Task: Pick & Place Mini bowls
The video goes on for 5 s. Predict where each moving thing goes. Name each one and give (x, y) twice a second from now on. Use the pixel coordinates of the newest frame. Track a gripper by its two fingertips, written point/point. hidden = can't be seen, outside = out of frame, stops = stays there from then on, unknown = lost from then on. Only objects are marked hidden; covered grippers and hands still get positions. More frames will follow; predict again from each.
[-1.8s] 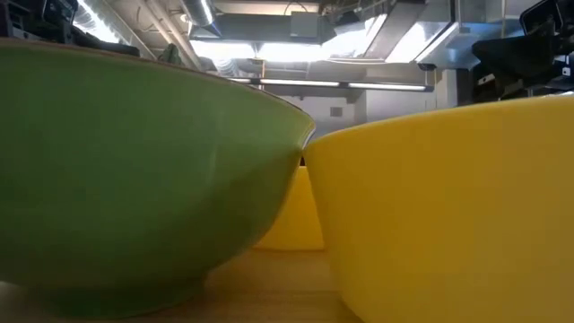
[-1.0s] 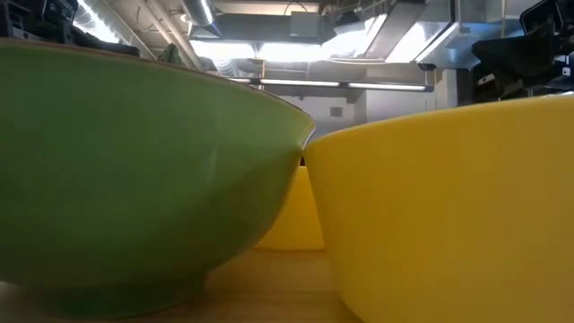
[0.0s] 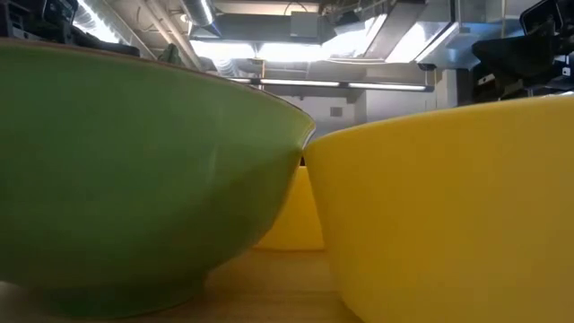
robot's left gripper: (135, 64)/(135, 63) (135, 61)/(135, 60) (139, 53)/(139, 53) outside outside (197, 33)/(197, 33) (175, 116)/(175, 116) (171, 144)/(167, 143) (179, 152)/(168, 150) (168, 176)/(155, 178) (168, 191)/(155, 197)

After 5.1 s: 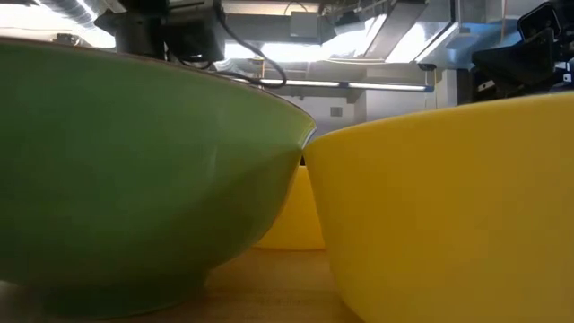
light green mini bowl: hidden hidden hidden hidden (297, 72) (295, 95) (293, 133) (291, 163) hidden hidden hidden
robot's left gripper: (170, 191)/(157, 197) (163, 205)/(160, 207) (177, 169)/(177, 169) (213, 46)/(213, 46) (273, 19)/(274, 19) (282, 117)/(282, 117) (271, 152)/(271, 152) (271, 158)/(271, 158) (260, 166)/(262, 166) (255, 164)/(260, 166) (259, 128)/(264, 129)

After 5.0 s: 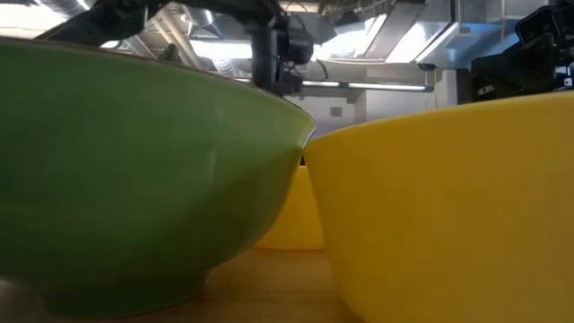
robot's left gripper: (259, 128)/(264, 129) outside (215, 25)/(215, 25) (203, 69)/(203, 69) (197, 52)/(197, 52) (199, 63)/(199, 63) (199, 65)/(199, 65) (199, 67)/(199, 67) (200, 73)/(200, 73) stops
robot's right gripper: (481, 63)/(479, 64) (482, 63)/(480, 64) (477, 66)/(476, 66) (473, 69)/(472, 69) (471, 56)/(470, 57) (472, 67)/(471, 68) (467, 61)/(466, 62) (500, 124)/(497, 128) (490, 147)/(493, 149) (494, 173)/(496, 174) (497, 197)/(500, 195)

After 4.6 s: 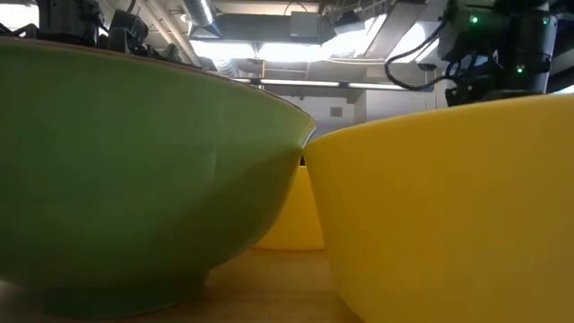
teal mini bowl: hidden hidden hidden hidden (409, 53) (365, 63) hidden hidden hidden hidden hidden
robot's right gripper: (495, 178)/(497, 178) (496, 198)/(499, 196) (493, 196)/(494, 196) (474, 170)/(474, 170) (415, 69)/(415, 69) (364, 45)/(364, 45) (359, 129)/(360, 129) (358, 159)/(358, 159) (363, 161)/(363, 161) (380, 173)/(381, 172) (364, 154)/(365, 154)

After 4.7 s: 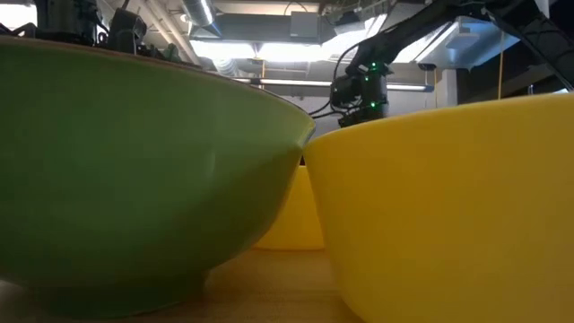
robot's left gripper: (201, 74)/(201, 74) (201, 74)/(201, 74) (201, 75)/(201, 75) (201, 75)/(201, 75) (201, 78)/(201, 78) (201, 78)/(201, 78) (201, 78)/(201, 78) (201, 78)/(201, 78) (201, 79)/(201, 79) (205, 53)/(205, 53) (207, 60)/(207, 60)
robot's right gripper: (377, 166)/(378, 165) (327, 97)/(327, 100) outside outside (449, 6)/(448, 7) (449, 14)/(446, 15) (450, 17)/(447, 19) (450, 17)/(447, 19) (450, 19)/(447, 21) (446, 22)/(443, 24) (429, 32)/(427, 34)

